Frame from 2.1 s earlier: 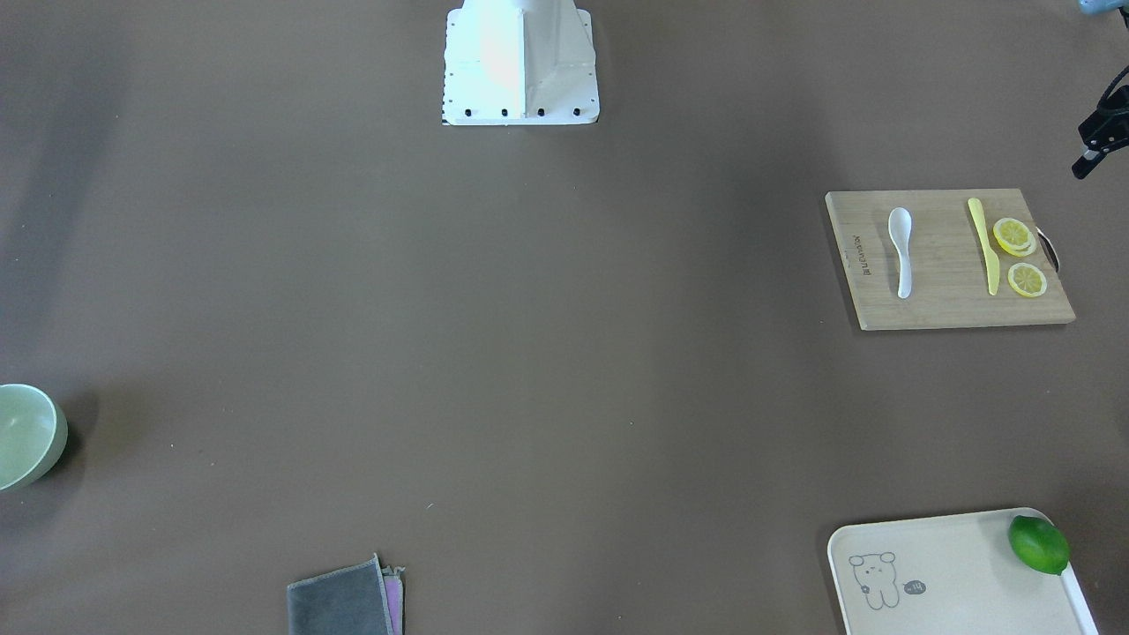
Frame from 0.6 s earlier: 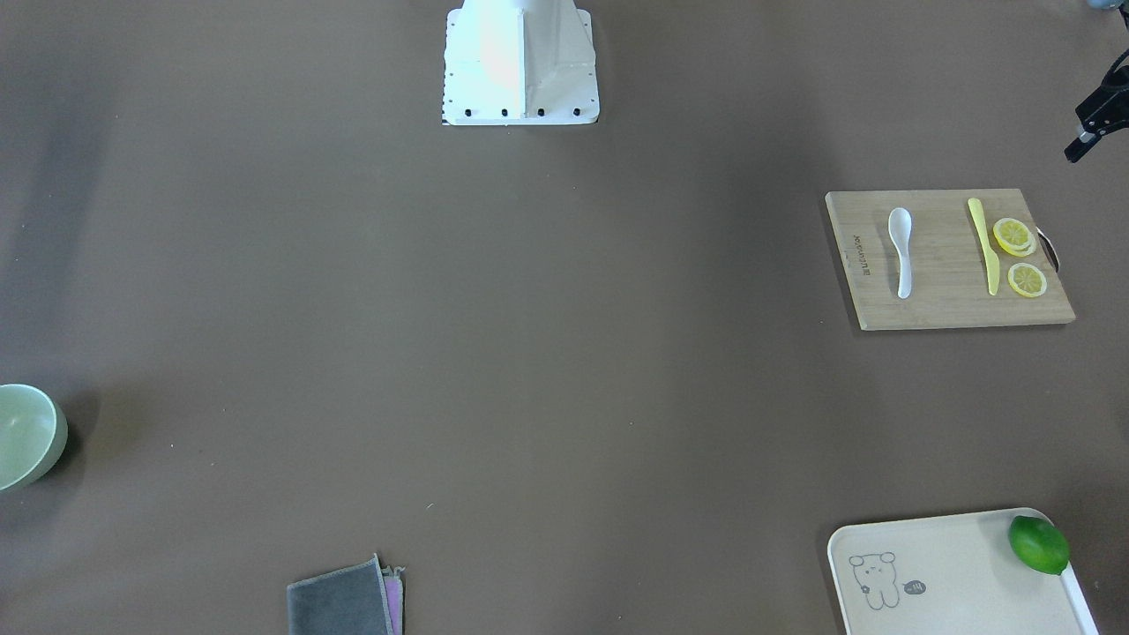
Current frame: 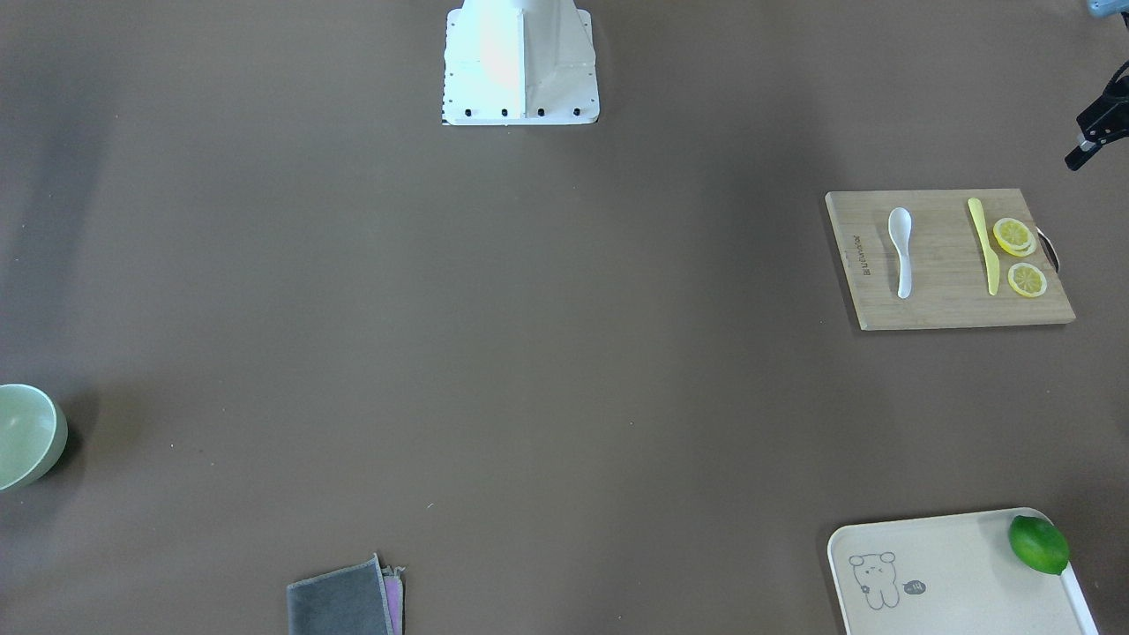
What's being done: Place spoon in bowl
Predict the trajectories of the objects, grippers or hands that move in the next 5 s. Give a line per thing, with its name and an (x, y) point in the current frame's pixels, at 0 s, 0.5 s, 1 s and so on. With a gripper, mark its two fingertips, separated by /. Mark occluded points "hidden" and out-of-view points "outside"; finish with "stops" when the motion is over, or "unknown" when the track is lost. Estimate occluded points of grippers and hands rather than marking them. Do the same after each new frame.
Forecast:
pale green bowl: (14, 437) (14, 437) (14, 437) (14, 437) (14, 437) (14, 437) (14, 437) (14, 437) (24, 434) (36, 429) (174, 371)
robot's left gripper: outside/(1074, 167) outside/(1067, 179) outside/(1066, 182) outside/(1068, 177) outside/(1066, 176) outside/(1067, 177) outside/(1069, 178) outside/(1069, 177) outside/(1067, 177) outside/(1066, 177) (1078, 204)/(1013, 195)
robot's right gripper: outside outside outside outside outside outside outside outside outside outside (162, 368)/(159, 367)

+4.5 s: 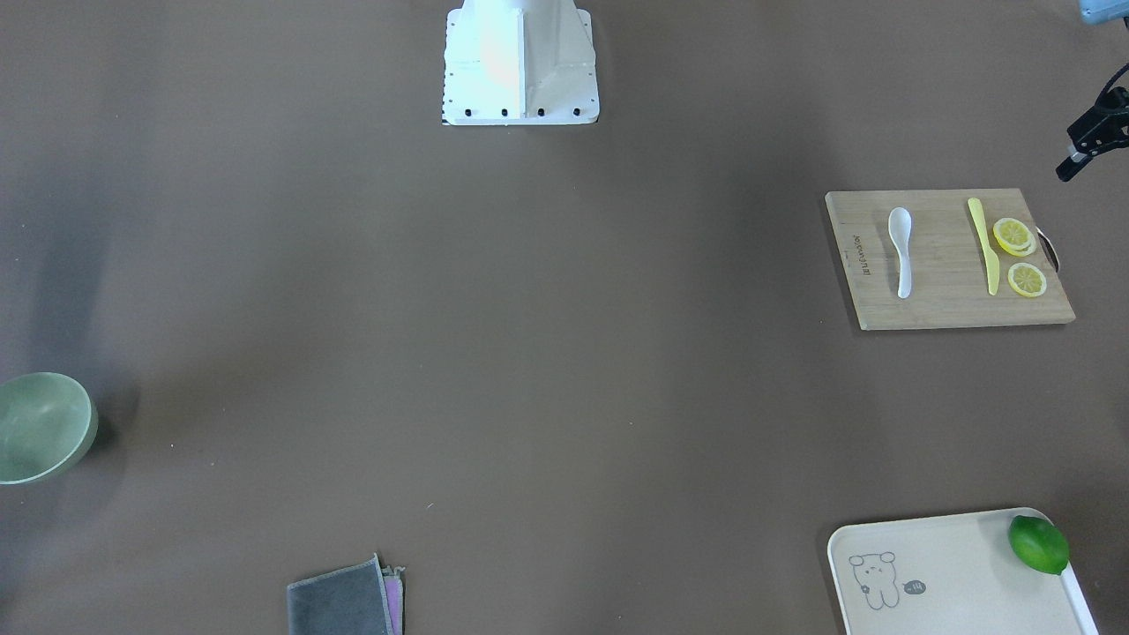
pale green bowl: (37, 429) (183, 367) (330, 305) (476, 243) (495, 229) (510, 216) (520, 208) stops
white spoon: (901, 249) (901, 249) (901, 249) (901, 249) (901, 249) (901, 249) (898, 249) (824, 238) (717, 225) (614, 212) (539, 198)
robot's left gripper: outside/(1065, 177) (1072, 206)/(1008, 197) (1005, 245)/(945, 239) (969, 257)/(910, 250) (943, 263)/(891, 256) (922, 265)/(882, 259) (906, 268)/(892, 266) (887, 261)/(877, 259) (773, 255)/(764, 253) (604, 221)/(594, 219) (545, 212)/(535, 210)
robot's right gripper: outside (179, 361)/(176, 361) (365, 275)/(362, 275) (444, 233)/(441, 232) (468, 214)/(465, 213) (477, 207)/(474, 206) (484, 202)/(482, 201) (493, 203)/(470, 198) (419, 190)/(365, 179) (290, 216)/(230, 207) (218, 226)/(154, 218)

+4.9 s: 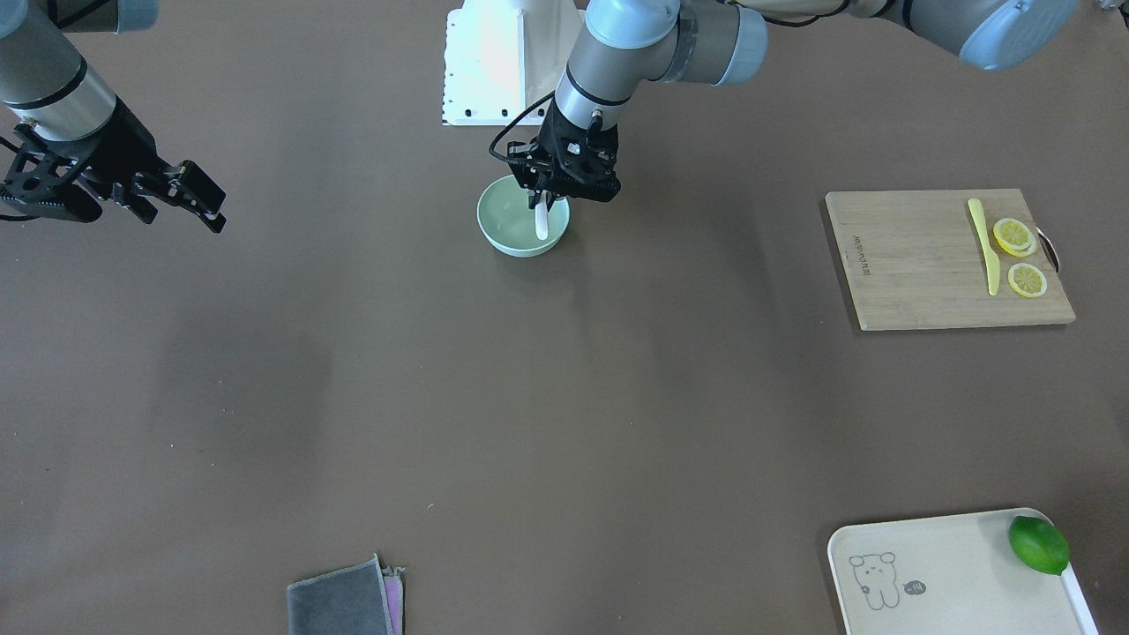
white spoon: (540, 196) (534, 213) (528, 230) stops
robot's left gripper: (546, 211)/(536, 209) (535, 219)/(525, 217) (546, 221)/(514, 216) (570, 222)/(520, 212) (674, 263)/(614, 246) (857, 301)/(793, 274) (1075, 269)/(1005, 241) outside/(1091, 194) outside/(1111, 184) outside outside
robot's right gripper: (221, 226)/(157, 218) (188, 227)/(124, 219) (154, 224)/(88, 218) (145, 226)/(78, 219) (68, 250)/outside outside outside outside outside outside outside

